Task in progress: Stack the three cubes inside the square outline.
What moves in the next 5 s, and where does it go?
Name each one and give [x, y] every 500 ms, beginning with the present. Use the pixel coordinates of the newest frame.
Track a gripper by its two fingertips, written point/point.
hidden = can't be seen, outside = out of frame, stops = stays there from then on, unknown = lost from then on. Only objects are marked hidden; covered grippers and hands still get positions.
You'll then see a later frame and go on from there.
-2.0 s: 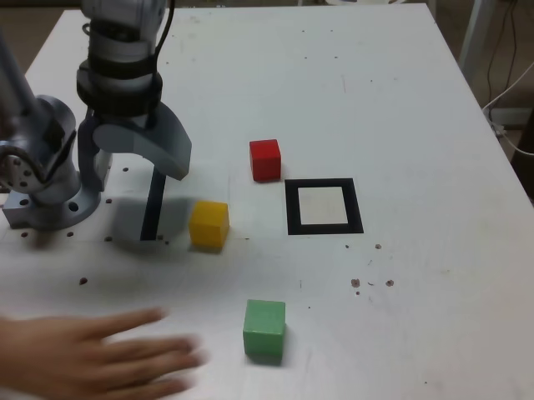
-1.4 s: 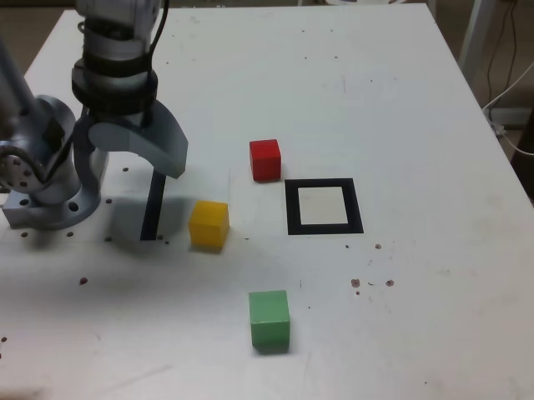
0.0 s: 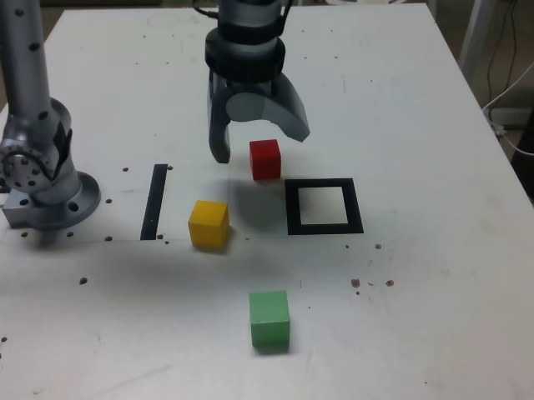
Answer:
red cube: [265, 160] [265, 160] [265, 160] [256, 160] [251, 162] [285, 157] [317, 182] [320, 188] [325, 197] stops
gripper: [295, 155]/[225, 152] [293, 171]/[229, 163] [279, 184]/[232, 176] [248, 182]/[232, 179] [249, 182]/[233, 179] [284, 181]/[268, 177] [315, 205]/[298, 201] [316, 211]/[300, 207] [358, 225]/[300, 210] [365, 222]/[298, 204] [324, 183]/[252, 166]

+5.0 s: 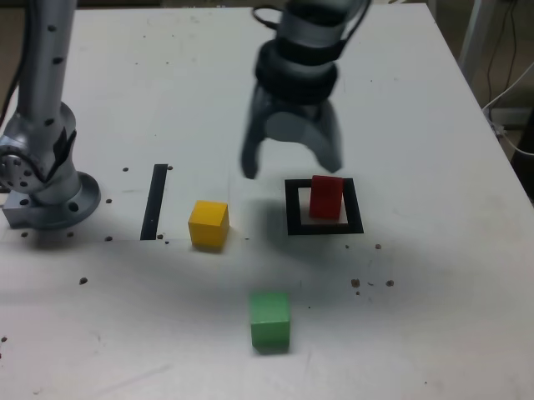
yellow cube: [209, 224] [209, 224] [209, 224] [208, 224] [204, 224] [219, 203] [288, 169] [320, 156] [324, 166] [325, 173] [327, 175]
gripper: [324, 183]/[252, 166] [258, 216]/[184, 195] [238, 249]/[176, 227] [200, 250]/[179, 242] [201, 251]/[181, 243] [214, 236]/[193, 228] [288, 192]/[266, 186] [324, 183]/[303, 178] [324, 194]/[303, 187] [328, 204]/[304, 196] [369, 216]/[299, 191]

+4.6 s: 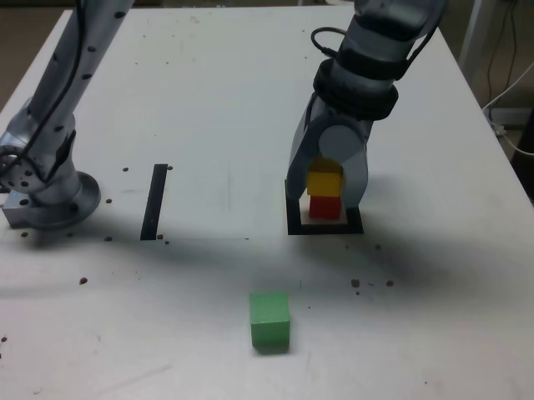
green cube: [270, 318] [270, 318] [270, 318] [270, 318] [270, 318] [270, 318] [270, 318] [258, 315] [253, 275] [252, 227] [278, 197]
gripper: [349, 210]/[303, 194] [368, 216]/[298, 191] [378, 173]/[299, 155] [346, 202]/[253, 188] [317, 294]/[226, 272] [303, 336]/[215, 311] [288, 360]/[219, 334] [245, 341]/[225, 334] [243, 338]/[223, 331] [250, 259]/[230, 253] [286, 182]/[266, 178]

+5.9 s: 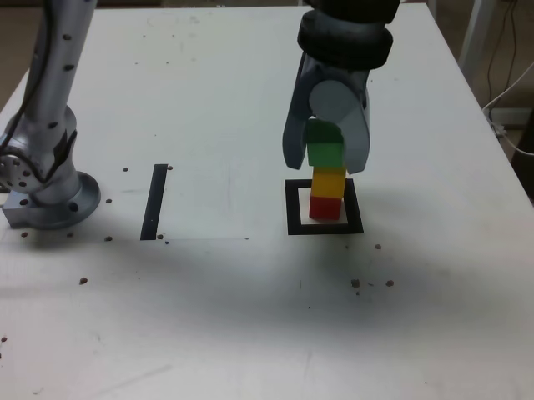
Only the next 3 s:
green cube: [325, 143] [327, 147] [329, 151] stops
gripper: [325, 169]/[306, 165] [330, 170]/[312, 166] [380, 186]/[305, 165] [382, 174]/[304, 154] [305, 126]/[224, 113] [266, 180]/[189, 174] [193, 214]/[120, 198]

